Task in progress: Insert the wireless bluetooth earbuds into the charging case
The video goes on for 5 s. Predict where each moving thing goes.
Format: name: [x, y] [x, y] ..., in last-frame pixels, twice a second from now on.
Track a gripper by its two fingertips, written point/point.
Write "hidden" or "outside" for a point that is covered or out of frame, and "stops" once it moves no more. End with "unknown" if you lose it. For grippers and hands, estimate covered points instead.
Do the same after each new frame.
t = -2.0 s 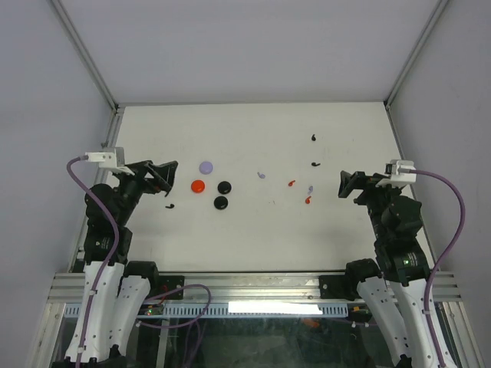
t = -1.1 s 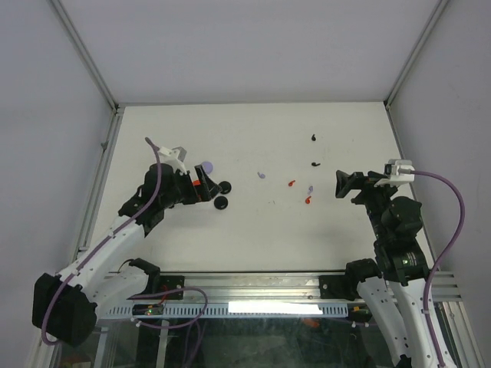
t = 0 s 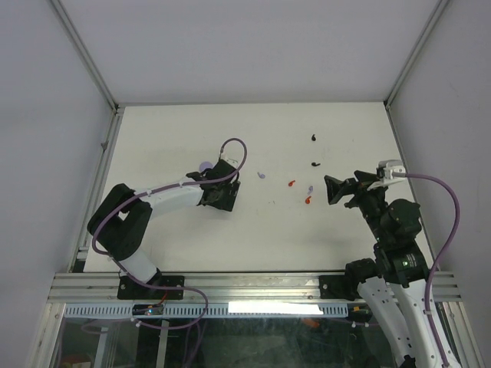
black round charging case: hidden hidden hidden [255, 182] [256, 182] [256, 182] [255, 181] [252, 191] [250, 200] [250, 203] [247, 205]
robot's left gripper: [212, 202]/[228, 207] [214, 201]/[227, 205] [228, 189]/[240, 194] [243, 178]/[255, 186] [252, 173]/[262, 183] [250, 175]/[263, 188] [234, 173]/[249, 192] [247, 190]/[250, 202] [251, 201]/[252, 207] [252, 205]/[252, 210] [249, 204]/[249, 210]
robot's right gripper: [325, 176]/[354, 171] [318, 177]/[344, 172] [301, 178]/[325, 178] [275, 175]/[292, 171] [254, 177]/[265, 174] [256, 179]/[258, 178] [257, 180]/[259, 177] [253, 192]/[253, 189] [250, 201]/[250, 198] stops

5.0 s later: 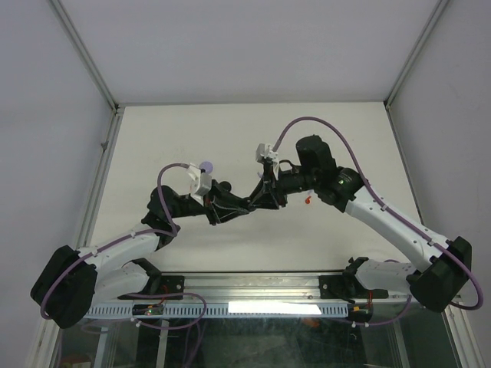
black round charging case: [247, 205] [249, 202] [246, 196] [234, 189] [231, 186] [235, 187] [236, 189] [237, 190] [239, 191] [240, 191] [240, 187]
black earbud: hidden hidden hidden [315, 164] [315, 164] [315, 164] [315, 164] [315, 165] [315, 166] [315, 167] [299, 160]
robot's left gripper: [249, 204]/[249, 210] [248, 205]/[248, 211] [245, 199]/[247, 205] [232, 192]/[235, 197] [230, 189]/[233, 192] [234, 192]/[237, 196] [235, 192]/[238, 196] stops
robot's right gripper: [249, 203]/[250, 198] [253, 196]/[254, 189] [254, 190]/[261, 175] [275, 160]/[298, 151] [308, 146]/[332, 145] [306, 157]/[321, 156] [307, 161]/[316, 160] [309, 163]/[316, 163] [309, 164]/[317, 163] [311, 165]/[315, 164] [303, 163]/[306, 163]

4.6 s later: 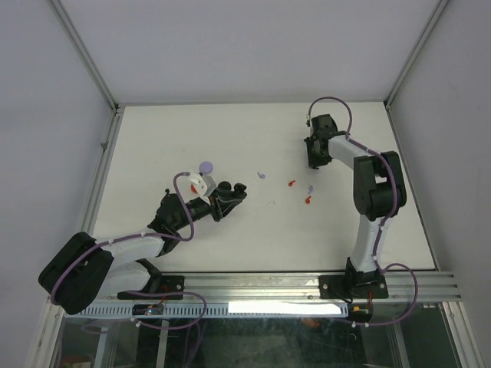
black round charging case: [240, 191] [239, 186] [239, 181] [245, 174] [242, 172] [239, 171] [237, 169] stops
black earbud: [315, 167] [294, 158] [272, 148] [258, 158] hidden hidden hidden hidden hidden hidden hidden
robot's left gripper: [239, 194]/[242, 199] [237, 190]/[240, 194] [238, 184]/[241, 188] [245, 177]/[248, 182] [244, 173]/[247, 179] [240, 170]/[243, 177] stops
robot's right gripper: [312, 165]/[315, 165] [297, 156]/[300, 156] [273, 145]/[276, 145] [257, 155]/[258, 154] [247, 160]/[247, 159] [239, 167]/[239, 166] stops

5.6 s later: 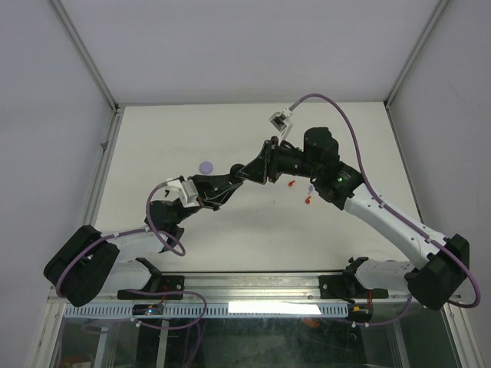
black round charging case: [237, 173] [238, 180] [240, 187] [241, 187] [241, 183] [239, 180] [239, 178] [240, 178] [235, 176] [227, 170] [226, 172]
robot's left gripper: [239, 175]/[242, 181] [242, 180]/[244, 186] [246, 191]/[247, 197] [245, 190]/[246, 196] [240, 181]/[242, 187] [239, 181]/[242, 187] [239, 181]/[242, 186] [241, 180]/[243, 186] [241, 180]/[244, 186] [226, 172]/[231, 176] [225, 174]/[229, 178]
robot's right gripper: [237, 173]/[241, 170] [235, 180]/[239, 175] [233, 192]/[234, 184] [235, 183]/[238, 173] [242, 184]/[248, 172] [238, 187]/[244, 176] [237, 193]/[242, 182] [234, 196]/[239, 185] [232, 193]/[237, 183] [256, 158]/[271, 149] [305, 143]/[318, 142]

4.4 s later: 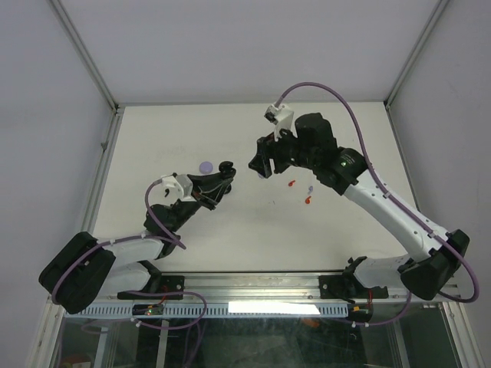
black round charging case: [227, 169] [226, 171] [225, 173] [226, 175] [227, 175] [226, 174] [222, 173] stops
black earbud: hidden hidden [313, 137] [313, 137] [314, 138] [313, 145] hidden hidden [307, 170] [303, 164] [297, 163]
robot's left gripper: [228, 173]/[232, 177] [224, 174]/[229, 177] [226, 177]/[230, 180] [226, 178]/[231, 181] [227, 179]/[231, 182] [226, 178]/[230, 181] [221, 175]/[225, 178] stops
robot's right gripper: [250, 164]/[264, 154] [300, 144]/[313, 142] [317, 131]/[326, 131] [313, 134]/[319, 134] [313, 136]/[318, 136] [314, 142]/[317, 142] [293, 162]/[296, 161] [298, 163]/[305, 162] [300, 172]/[307, 171] [299, 163]/[307, 162] [292, 159]/[300, 159]

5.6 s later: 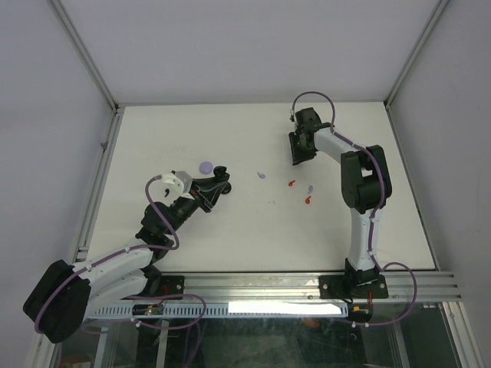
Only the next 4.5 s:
black round charging case: [221, 173] [222, 174] [224, 175] [227, 177] stops
black earbud: [295, 163] [295, 164] [281, 162] [267, 156] hidden hidden hidden hidden hidden hidden
robot's left gripper: [221, 178]/[225, 181] [222, 178]/[226, 182] [224, 178]/[228, 182] [228, 180]/[231, 185] [230, 181]/[233, 187] [232, 184]/[235, 190] [232, 184]/[234, 190] [233, 183]/[235, 188] [233, 182]/[235, 187] [231, 179]/[234, 184]
robot's right gripper: [295, 161]/[301, 160] [296, 161]/[299, 161] [282, 155]/[285, 154] [265, 150]/[268, 148] [239, 174]/[241, 170] [233, 176]/[235, 172] [234, 176]/[236, 172] [233, 177]/[234, 173] [232, 180]/[233, 176] [230, 187]/[232, 180]

